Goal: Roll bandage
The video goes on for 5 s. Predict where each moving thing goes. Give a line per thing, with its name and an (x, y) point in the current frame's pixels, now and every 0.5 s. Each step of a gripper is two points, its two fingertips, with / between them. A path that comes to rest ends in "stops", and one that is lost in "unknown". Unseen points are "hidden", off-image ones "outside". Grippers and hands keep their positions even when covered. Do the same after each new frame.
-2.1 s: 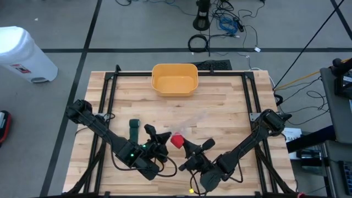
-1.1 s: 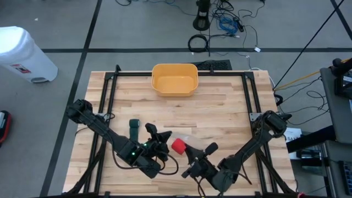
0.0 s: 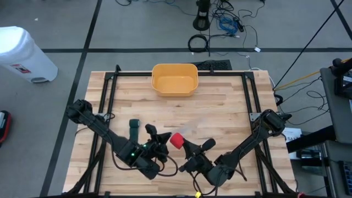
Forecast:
red bandage roll: (177, 141) (177, 141) (177, 140) (177, 140) (178, 141) (178, 141) (174, 140) (174, 140) (172, 143) (172, 139) (169, 140)
clear plastic bag: (188, 127) (186, 124) (177, 122) (168, 120) (168, 122) (167, 126) (159, 132) (163, 135) (161, 134) (159, 133) (157, 133)
robot's left gripper: (171, 133)/(171, 133) (169, 134)/(169, 134) (170, 138)/(170, 138) (172, 143)/(172, 144) (173, 143)/(173, 143) (175, 147)/(175, 148) (176, 150)/(176, 150) (171, 154)/(171, 154) (170, 154)/(170, 155) (172, 155)/(172, 155) (173, 152)/(173, 152)
robot's right gripper: (183, 139)/(183, 138) (183, 139)/(183, 139) (183, 139)/(183, 138) (183, 138)/(183, 138) (184, 140)/(184, 140) (184, 139)/(184, 139) (180, 137)/(180, 137) (180, 137)/(180, 137) (178, 140)/(178, 140) (177, 136)/(177, 136) (175, 137)/(175, 137)

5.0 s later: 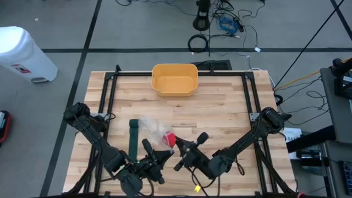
red bandage roll: (169, 140) (164, 144) (166, 147) (167, 151) (168, 155) (169, 161) (170, 166) (169, 171) (169, 176) (169, 179) (169, 181)
clear plastic bag: (157, 133) (155, 136) (161, 142) (166, 147) (171, 153) (172, 161) (171, 168) (170, 173) (168, 178) (166, 182) (165, 183)
robot's left gripper: (173, 152)/(173, 152) (175, 153)/(175, 154) (175, 159)/(175, 159) (171, 159)/(171, 159) (166, 168)/(166, 168) (167, 181)/(167, 181) (165, 176)/(165, 176) (161, 188)/(161, 188) stops
robot's right gripper: (175, 137)/(175, 137) (170, 142)/(170, 141) (168, 142)/(168, 141) (167, 152)/(170, 146) (193, 174)/(195, 162) (208, 183)/(204, 171) (194, 174)/(189, 166) (181, 174)/(175, 168) (176, 178)/(171, 172) (171, 175)/(168, 171) (170, 174)/(170, 174)

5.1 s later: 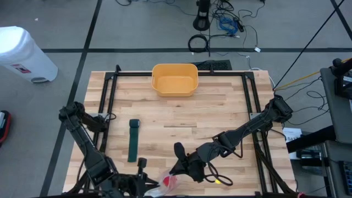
red bandage roll: (169, 181) (172, 159) (175, 137) (178, 119) (180, 115) (181, 117) (186, 117) (192, 116) stops
clear plastic bag: (165, 184) (167, 161) (170, 139) (172, 118) (179, 107) (184, 110) (193, 113) (201, 116) stops
robot's left gripper: (161, 184)/(161, 185) (160, 168)/(161, 181) (152, 149)/(158, 161) (153, 150)/(157, 162) (153, 151)/(157, 163) (153, 151)/(157, 163) (155, 151)/(159, 164) (155, 142)/(160, 153) (157, 125)/(161, 134) (129, 112)/(135, 118) (120, 112)/(126, 117)
robot's right gripper: (170, 174)/(170, 174) (166, 153)/(166, 153) (174, 129)/(174, 129) (180, 108)/(180, 108) (190, 107)/(190, 107) (197, 115)/(197, 115) (207, 124)/(207, 120) (208, 133)/(209, 128) (201, 149)/(201, 143) (204, 152)/(204, 146) (204, 152)/(204, 146)

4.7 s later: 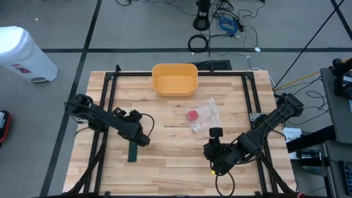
green bandage: (134, 139) (134, 139) (134, 139) (135, 140) (136, 140) (137, 140) (139, 137) (141, 133) stops
robot's left gripper: (124, 111)/(130, 116) (122, 115)/(125, 118) (118, 115)/(120, 117) (121, 117)/(122, 120) (127, 118)/(128, 121) (134, 122)/(135, 125) (139, 125)/(140, 128) (138, 132)/(138, 136) (138, 128)/(138, 133) (136, 125)/(136, 130) (134, 124)/(134, 128)

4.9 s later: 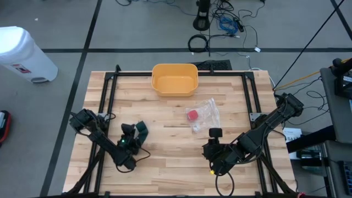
green bandage: (141, 133) (141, 133) (142, 133) (143, 132) (144, 131) (145, 132) (151, 137) (161, 158) (166, 180) (166, 184) (168, 183)
robot's left gripper: (134, 124)/(135, 129) (135, 124)/(135, 128) (137, 122)/(137, 126) (139, 121)/(139, 125) (141, 122)/(140, 124) (142, 124)/(142, 126) (149, 131)/(149, 132) (159, 147)/(159, 149) (165, 173)/(165, 175) stops
robot's right gripper: (203, 153)/(202, 147) (202, 153)/(202, 147) (202, 153)/(202, 147) (202, 153)/(202, 147) (202, 153)/(202, 147) (202, 153)/(202, 147) (200, 152)/(200, 146) (185, 160)/(184, 154) (180, 173)/(180, 167) (178, 184)/(178, 177) (175, 181)/(174, 174)

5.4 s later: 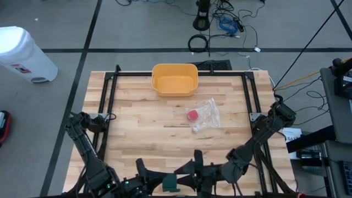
green bandage: (170, 183) (173, 183) (177, 188) (182, 192) (186, 196) (187, 196) (188, 195) (189, 195) (189, 195) (189, 192) (189, 191)
robot's left gripper: (168, 174)/(168, 176) (170, 173)/(170, 175) (169, 174)/(170, 181) (169, 173)/(169, 183) (169, 182)/(169, 194) (170, 182)/(171, 195) (177, 181)/(177, 195) (181, 184)/(181, 197) (185, 182)/(186, 196) (186, 181)/(186, 191) (185, 184)/(186, 187)
robot's right gripper: (175, 180)/(174, 172) (174, 178)/(174, 174) (174, 177)/(174, 176) (182, 185)/(182, 183) (190, 196)/(190, 195) outside (192, 194)/(192, 193) (192, 194)/(192, 193) (192, 194)/(192, 193) (191, 190)/(192, 189) (191, 189)/(191, 188)

